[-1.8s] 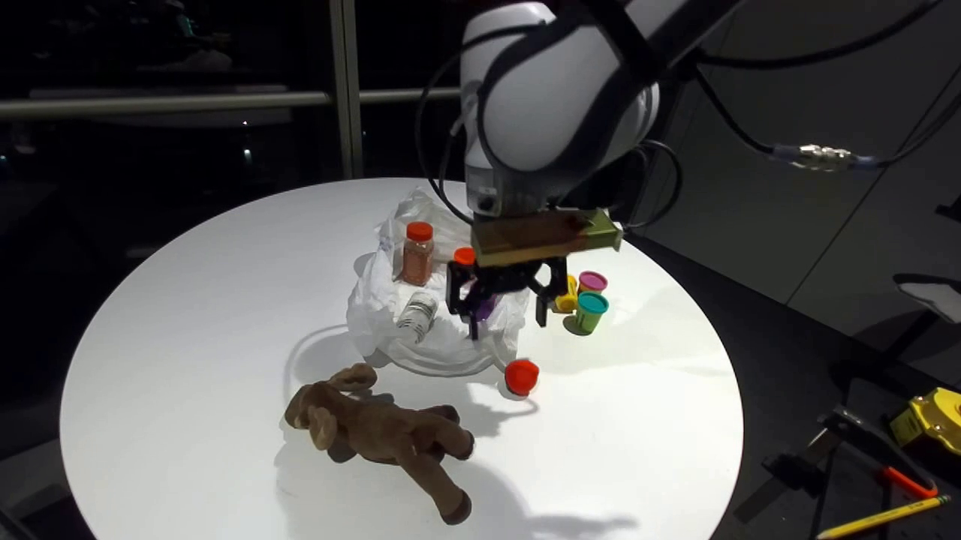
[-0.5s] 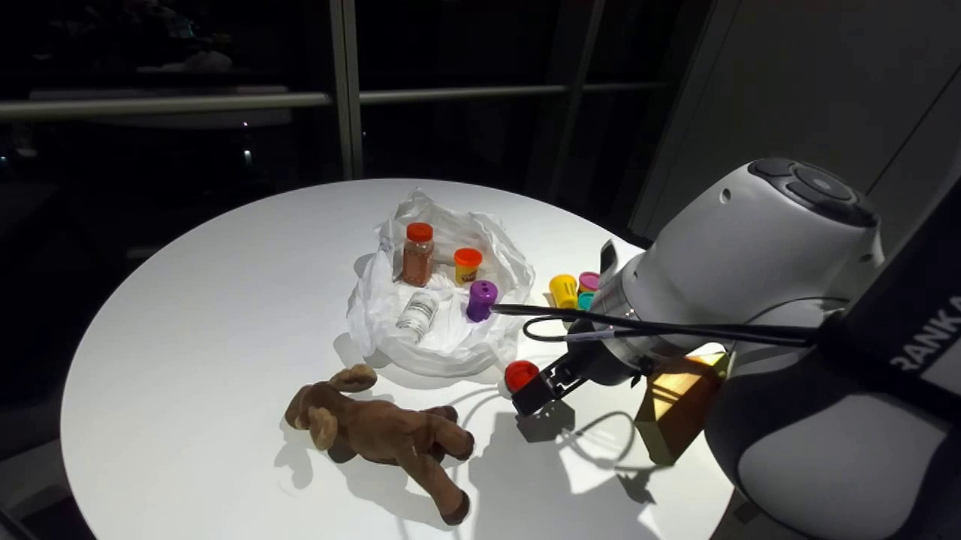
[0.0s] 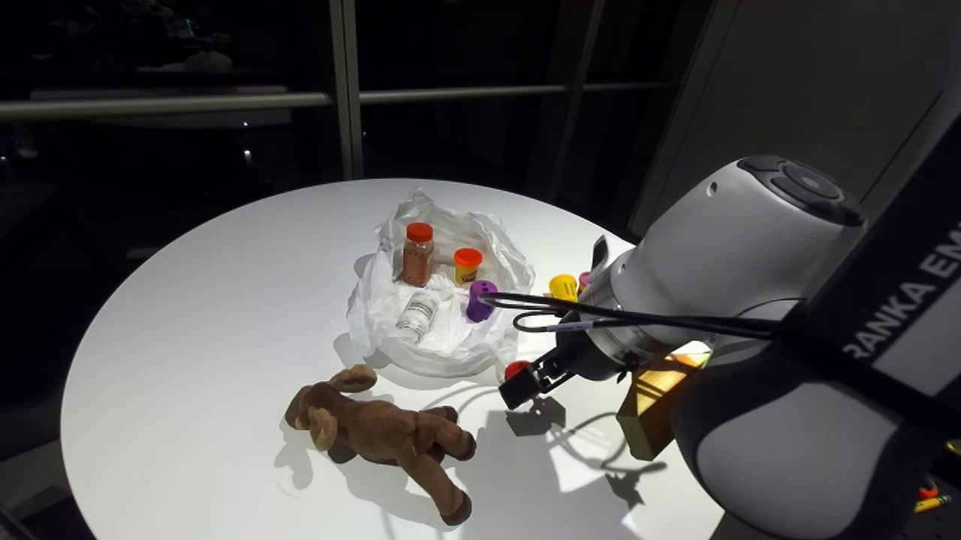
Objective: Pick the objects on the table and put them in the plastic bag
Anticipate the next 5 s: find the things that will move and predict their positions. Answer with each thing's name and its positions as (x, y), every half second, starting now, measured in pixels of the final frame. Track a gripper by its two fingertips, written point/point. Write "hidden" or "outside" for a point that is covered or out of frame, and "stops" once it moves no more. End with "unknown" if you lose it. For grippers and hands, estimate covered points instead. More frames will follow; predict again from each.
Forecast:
small round red toy: (521, 376) (521, 376) (518, 357) (514, 337) (510, 316) (465, 298) (434, 285) (425, 283) (429, 294) stops
gripper: (556, 374)/(507, 404) (542, 380)/(495, 407) (532, 376)/(493, 394) (535, 372)/(509, 384) (520, 322)/(489, 329) (457, 284)/(426, 282) (445, 291)/(417, 288) (444, 278)/(404, 273) (473, 274)/(418, 269) (576, 257)/(513, 261) (654, 277)/(592, 285)

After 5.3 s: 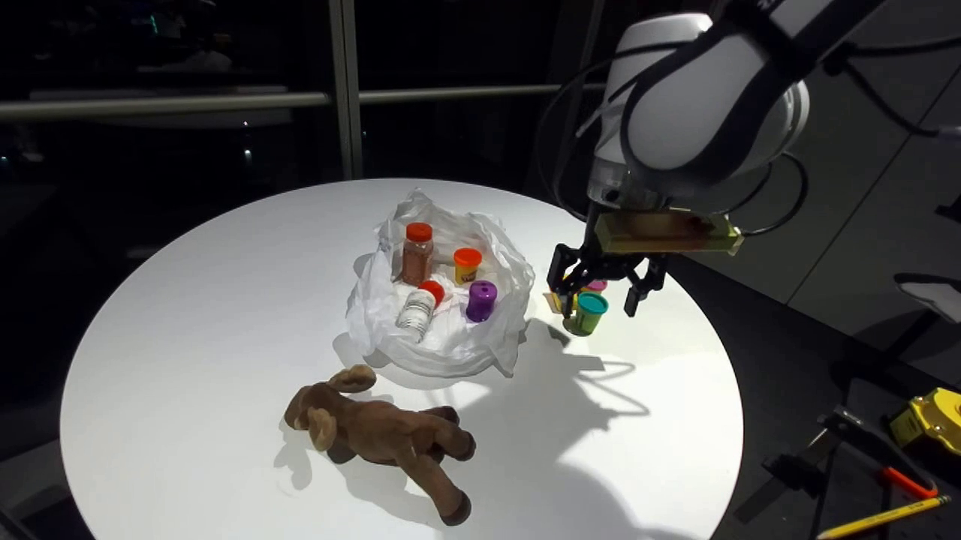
play dough tub with teal lid: (590, 312) (590, 312) (590, 312) (590, 312) (588, 306) (568, 262) (508, 237) (459, 245) (459, 259) (458, 273) (458, 280)
gripper: (626, 315)/(568, 318) (613, 339)/(559, 342) (614, 321)/(561, 321) (615, 312)/(568, 310) (603, 312)/(574, 311) (602, 262)/(571, 259) (519, 234)/(483, 227) (467, 260)/(432, 256) (470, 275)/(440, 274) (471, 276)/(443, 275) (482, 270)/(438, 269)

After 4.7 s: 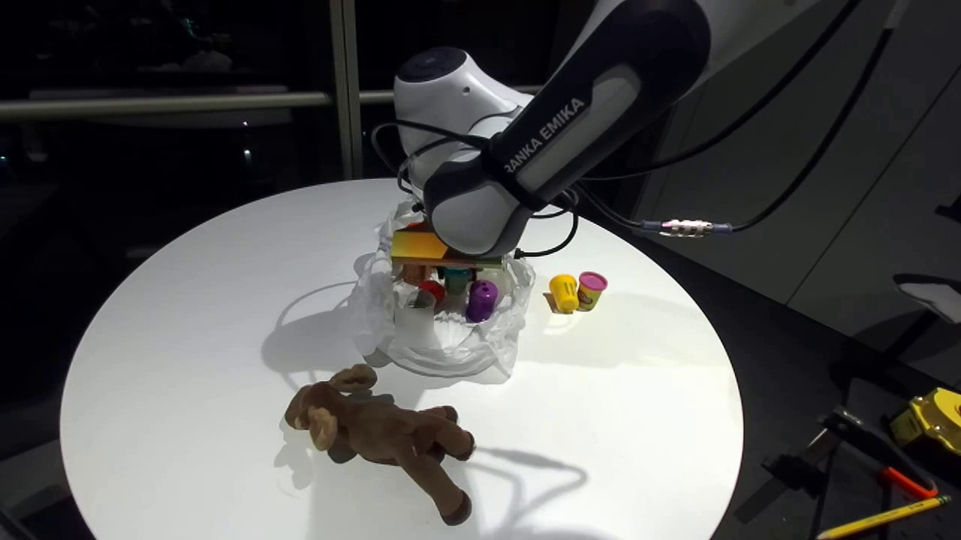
play dough tub with pink lid: (590, 291) (590, 291) (590, 291) (590, 291) (590, 291) (590, 291) (590, 291) (590, 290) (588, 283) (578, 249) (543, 254)
gripper: (473, 277)/(444, 276) (484, 262)/(434, 260) (494, 235)/(438, 233) (586, 250)/(526, 247) (639, 288)/(583, 273) (629, 297)/(582, 273) (613, 290)/(574, 263) (608, 297)/(571, 272) (603, 290)/(583, 275) (599, 250)/(575, 235) (538, 231)/(506, 216)

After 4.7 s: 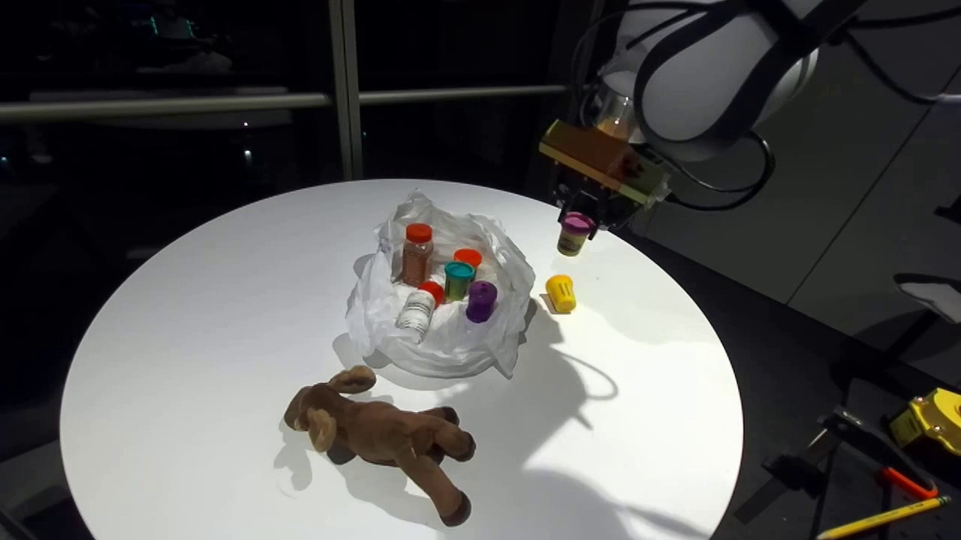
play dough tub with pink lid: (574, 234) (528, 265) (482, 295) (446, 316) (449, 309) stops
gripper: (591, 236)/(564, 222) (508, 244)/(474, 229) (468, 294)/(434, 282) (463, 315)/(432, 306) (464, 304)/(434, 296) (480, 307)/(429, 296) (530, 259)/(470, 247) (609, 262)/(550, 262) (603, 305)/(550, 309) (588, 291)/(539, 291) (573, 289)/(547, 288)

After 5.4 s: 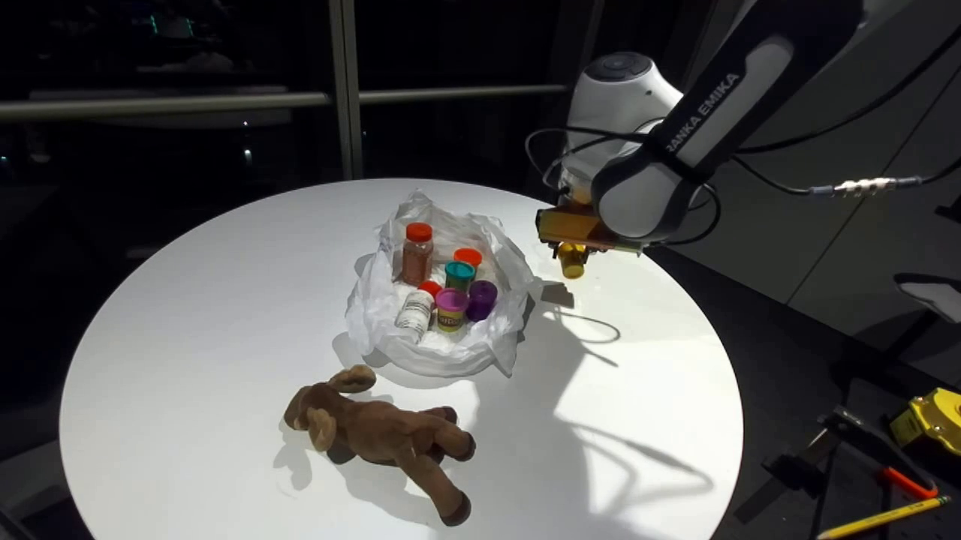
play dough tub with teal lid: (458, 280) (458, 280) (456, 275) (450, 260) (450, 267) (449, 275) (449, 279) (449, 279) (449, 279) (449, 279) hidden
yellow plastic tub: (572, 258) (529, 216) hidden hidden hidden (380, 287) (380, 287) (380, 287) (380, 287) (380, 287) hidden
brown plush moose: (381, 434) (381, 434) (379, 427) (373, 410) (374, 419) (375, 429) stops
gripper: (582, 260)/(556, 256) (519, 214)/(489, 207) (422, 246)/(387, 234) (432, 262)/(400, 252) (435, 264)/(389, 249) (443, 236)/(389, 213) (470, 171)/(407, 159) (500, 148)/(432, 142) (470, 235)/(392, 238) (481, 345)/(391, 388) (476, 433)/(397, 505)

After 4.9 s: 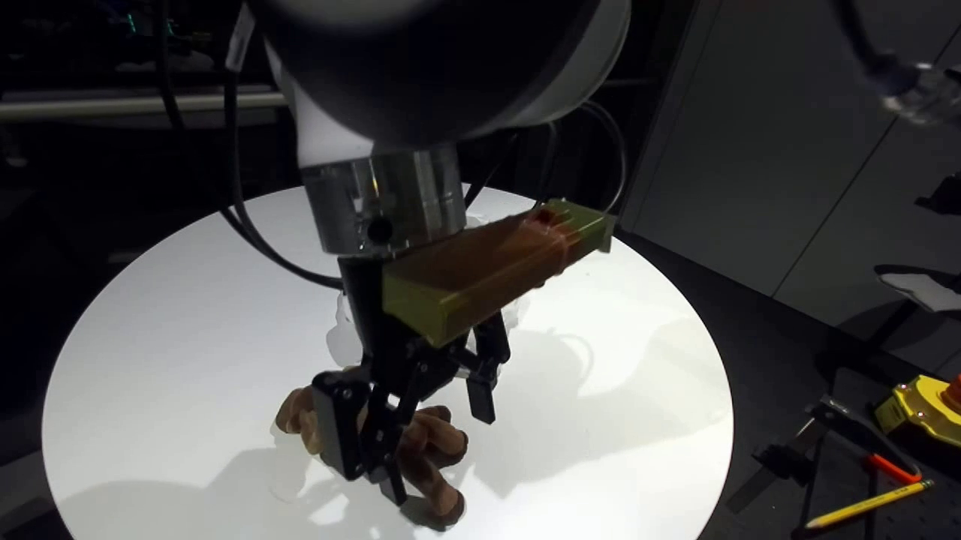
brown plush moose: (375, 434) (375, 434) (375, 434) (375, 428) (379, 402) (400, 345) (420, 288) (435, 263) (433, 284) (428, 287) (425, 288)
gripper: (489, 416)/(408, 485) (426, 430)/(351, 502) (410, 402)/(344, 468) (407, 405)/(364, 446) (395, 386)/(384, 396) (384, 270)/(371, 275) (425, 215)/(413, 218) (454, 244)/(445, 246) (461, 261)/(439, 266) (469, 207)/(410, 212) (520, 106)/(445, 99)

